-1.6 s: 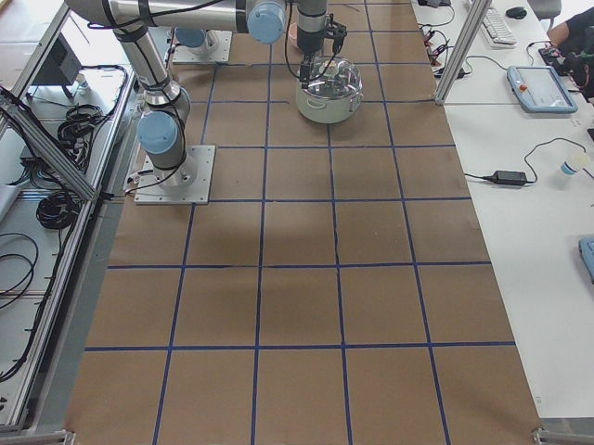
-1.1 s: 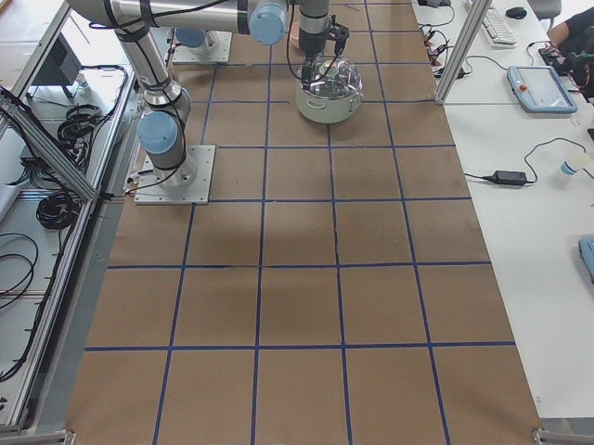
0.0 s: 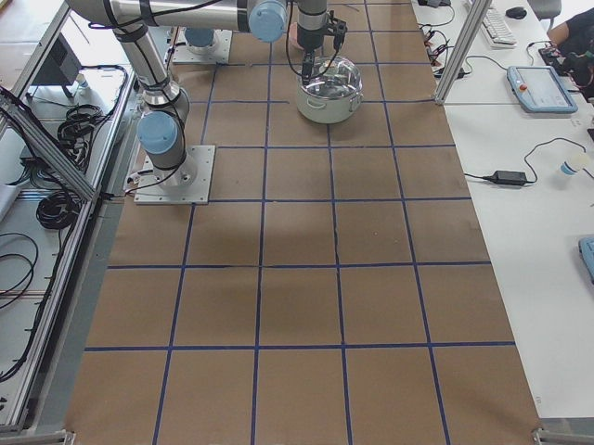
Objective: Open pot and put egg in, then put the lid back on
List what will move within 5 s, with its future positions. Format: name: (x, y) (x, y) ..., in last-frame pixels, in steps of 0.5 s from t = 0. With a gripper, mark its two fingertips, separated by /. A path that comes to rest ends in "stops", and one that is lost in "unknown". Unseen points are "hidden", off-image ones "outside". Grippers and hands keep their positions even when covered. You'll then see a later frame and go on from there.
robot's left gripper: outside/(296, 3) (308, 5)/(295, 12) (309, 14)/(293, 19) (307, 22)/(290, 25) (307, 25)/(289, 27) (312, 29)/(294, 31) (313, 32)/(295, 34) (314, 32)/(296, 34) (313, 34)/(295, 36) stops
robot's right gripper: (310, 65)/(307, 85) (314, 64)/(313, 83) (329, 59)/(327, 77) (332, 55)/(330, 72) (331, 61)/(329, 75) (331, 61)/(330, 75) (330, 63)/(329, 75) (330, 65)/(329, 74) (331, 63)/(330, 72) (331, 58)/(330, 68) (335, 64)/(333, 74)

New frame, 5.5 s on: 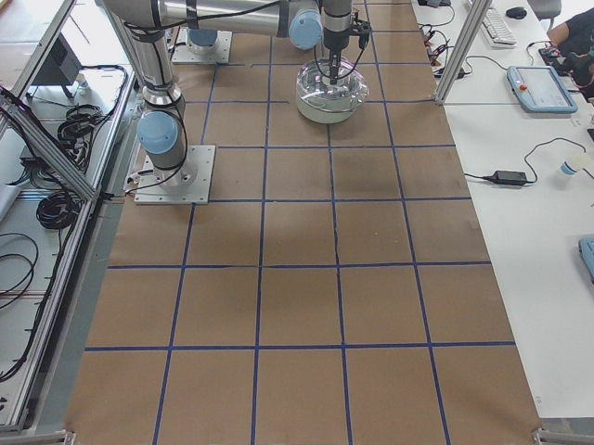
glass pot lid: (332, 86) (329, 92) (325, 97) (322, 101) (322, 102) (321, 103) (321, 103) (322, 104) stops
robot's left gripper: (309, 39)/(299, 40) (309, 38)/(299, 38) (310, 34)/(300, 35) (313, 23)/(304, 25) (323, 21)/(314, 25) (334, 30)/(327, 35) (342, 49)/(337, 55) (347, 64)/(342, 70) (347, 73)/(343, 80) stops
robot's right gripper: (335, 73)/(334, 83) (330, 82)/(330, 92) (328, 86)/(328, 96) (324, 89)/(325, 100) (323, 89)/(324, 100) (323, 90)/(324, 100) stops

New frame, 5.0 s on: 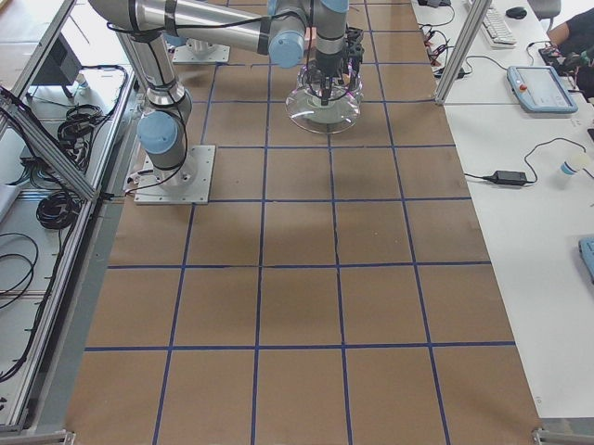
glass pot lid: (323, 108) (322, 108) (321, 107) (323, 92) (325, 77) (327, 68) (327, 71) (327, 73) stops
robot's left gripper: (347, 78)/(343, 84) (349, 67)/(342, 78) (339, 44)/(333, 56) (323, 3)/(319, 14) outside outside stops
robot's right gripper: (325, 94)/(325, 105) (323, 96)/(323, 106) (324, 95)/(324, 105) (324, 87)/(323, 98) (329, 63)/(327, 73) (330, 56)/(328, 65) (331, 58)/(329, 67) (330, 60)/(328, 69) stops

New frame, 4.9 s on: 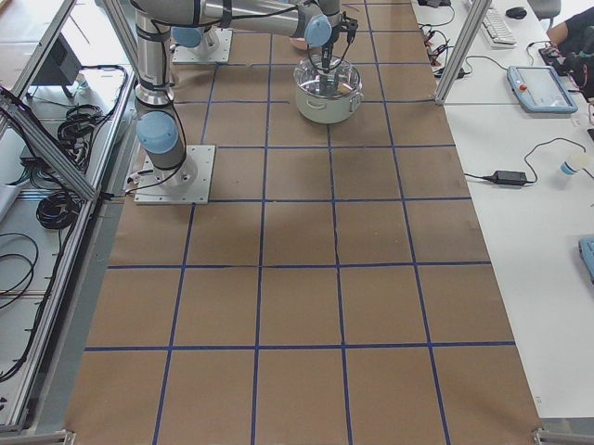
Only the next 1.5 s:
robot's right gripper: (328, 64)/(326, 73) (329, 60)/(327, 73) (336, 53)/(333, 68) (328, 49)/(324, 66)

